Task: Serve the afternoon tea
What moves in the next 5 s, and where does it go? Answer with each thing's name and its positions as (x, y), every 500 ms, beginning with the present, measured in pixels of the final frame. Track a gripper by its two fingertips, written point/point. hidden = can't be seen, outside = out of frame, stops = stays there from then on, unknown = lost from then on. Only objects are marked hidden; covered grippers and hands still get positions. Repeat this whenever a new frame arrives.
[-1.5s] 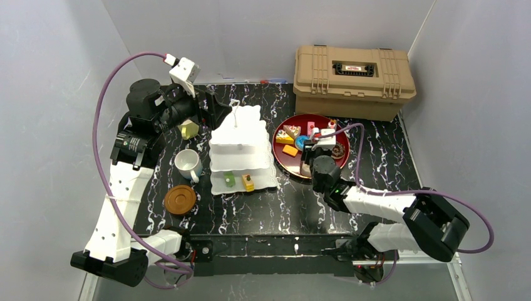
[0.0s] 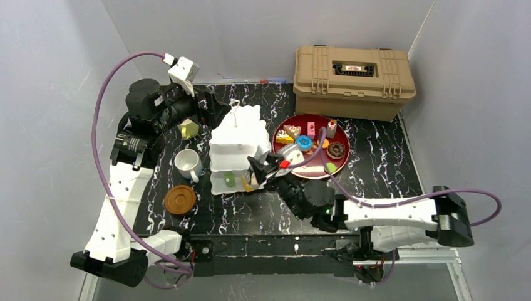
cream round pastry: (254, 179) (243, 175) (232, 171) (233, 170) (241, 159) (245, 155) stops
metal tongs with white handle: (256, 165) (243, 166) (230, 166) (231, 165) (240, 154) (244, 148) (250, 145) (258, 144) (263, 141) (288, 139) (311, 138)
robot's right gripper: (250, 154)/(259, 149) (226, 156)/(236, 151) (221, 158)/(230, 153) (222, 156)/(231, 151) (233, 143)/(243, 139) (235, 139)/(250, 135) (244, 140)/(256, 136) (247, 139)/(257, 137) (249, 135)/(259, 133) (295, 126)/(305, 126) (327, 121)/(336, 122)

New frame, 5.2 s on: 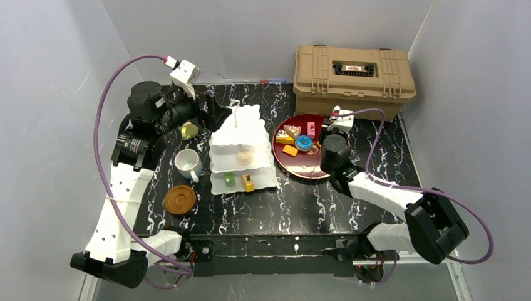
metal tongs with white handle: (323, 137) (311, 129) (306, 128) (310, 135) (314, 137) (314, 138) (314, 138) (314, 138) (312, 137) (311, 126) (307, 109)
robot's left gripper: (210, 97)/(231, 109) (210, 97)/(231, 109) (210, 97)/(231, 109) (209, 97)/(231, 109) (209, 97)/(231, 109) (209, 97)/(231, 109) (209, 96)/(231, 110) (209, 97)/(231, 110) (209, 97)/(230, 110) (210, 98)/(231, 111) (235, 109)/(248, 128)
robot's right gripper: (328, 123)/(336, 124) (311, 113)/(320, 113) (305, 107)/(318, 108) (306, 107)/(319, 107) (324, 101)/(336, 105) (326, 114)/(336, 118) (326, 122)/(336, 126) (326, 129)/(334, 132) (326, 134)/(328, 135) (326, 121)/(326, 121) (313, 99)/(313, 99)

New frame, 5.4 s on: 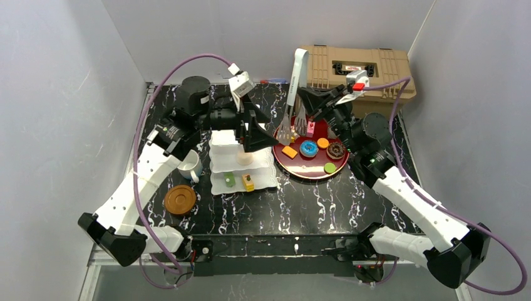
metal tongs with white handle: (295, 96) (295, 92) (286, 101) (276, 112) (274, 113) (274, 109) (273, 107) (273, 105) (274, 100) (274, 96) (289, 102)
robot's left gripper: (271, 120)/(279, 141) (282, 125)/(282, 141) (275, 136)/(275, 137) (256, 144)/(256, 145) (256, 143)/(256, 144) (258, 141)/(258, 142) (257, 137)/(257, 138) (257, 135)/(257, 136) (257, 136)/(257, 137) (252, 115)/(256, 140) (236, 102)/(251, 131)
robot's right gripper: (298, 86)/(298, 86) (293, 82)/(293, 82) (275, 89)/(277, 85) (278, 116)/(281, 97) (286, 119)/(278, 92) (270, 117)/(262, 91) (265, 111)/(260, 92) (263, 109)/(260, 93) (263, 108)/(260, 94) (262, 101)/(262, 94) (279, 94)/(285, 90)

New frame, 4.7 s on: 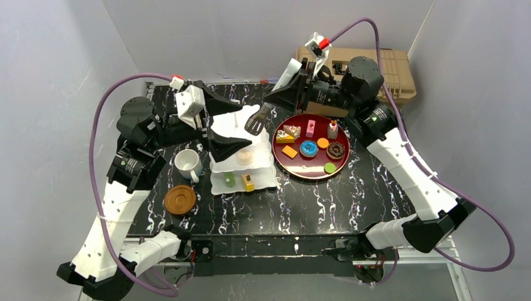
blue donut: (309, 149) (309, 149) (309, 149) (309, 149) (309, 149) (309, 149) (309, 149) (309, 150) (309, 146) (300, 137) (283, 132)
metal tongs with white handle: (273, 96) (303, 108) (312, 123) (310, 129) (309, 131) (309, 134) (310, 136) (310, 137) (311, 132) (303, 123) (289, 119)
robot's left gripper: (243, 107)/(252, 139) (234, 99)/(251, 124) (232, 101)/(251, 123) (231, 105)/(250, 125) (230, 104)/(250, 125) (230, 104)/(249, 125) (230, 104)/(249, 125) (230, 104)/(249, 125) (229, 102)/(248, 124) (206, 84)/(232, 97) (198, 83)/(225, 93)
robot's right gripper: (264, 96)/(266, 90) (295, 102)/(302, 99) (308, 116)/(316, 114) (304, 117)/(315, 115) (305, 121)/(319, 119) (305, 123)/(320, 121) (306, 127)/(321, 125) (306, 128)/(320, 127) (306, 127)/(318, 125) (303, 110)/(315, 107) (280, 111)/(292, 105)

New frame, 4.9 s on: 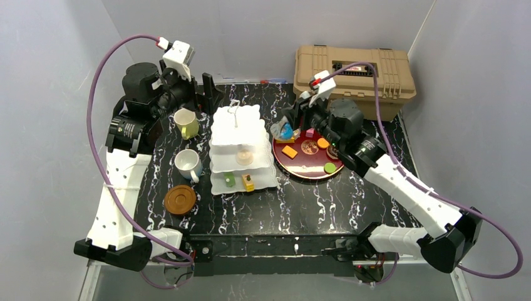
blue donut: (285, 131) (270, 138) (263, 136) (261, 138) (261, 142) (266, 148) (263, 155) stops
metal tongs with white handle: (290, 118) (277, 123) (272, 120) (270, 123) (270, 127) (269, 129) (265, 136) (265, 136) (265, 138) stops
robot's right gripper: (284, 109)/(295, 103) (267, 117)/(278, 111) (261, 114)/(271, 109) (260, 116)/(271, 111) (261, 121)/(272, 115) (261, 120)/(274, 113) (264, 119)/(272, 115) (267, 116)/(275, 112) (267, 114)/(278, 109) (271, 108)/(284, 103) (273, 110)/(281, 108)

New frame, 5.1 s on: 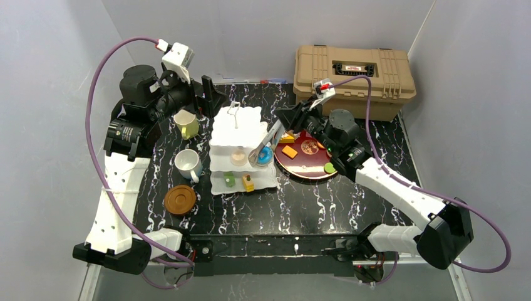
metal tongs with white handle: (268, 141) (275, 138) (281, 136) (284, 136) (289, 135) (288, 133) (291, 133) (305, 134) (315, 132) (312, 128) (306, 125)
robot's left gripper: (202, 85)/(227, 95) (202, 85)/(228, 95) (203, 85)/(228, 96) (203, 85)/(228, 96) (203, 85)/(228, 95) (203, 85)/(228, 95) (204, 85)/(229, 96) (228, 96)/(247, 112) (269, 110)/(282, 133) (282, 123)/(288, 148) (291, 130)/(294, 152)
robot's right gripper: (274, 110)/(280, 108) (281, 102)/(286, 101) (287, 96)/(290, 95) (291, 96)/(295, 95) (293, 96)/(298, 95) (290, 92)/(294, 92) (291, 94)/(295, 94) (305, 96)/(311, 95) (319, 92)/(325, 92) (320, 88)/(326, 88) (316, 82)/(320, 82)

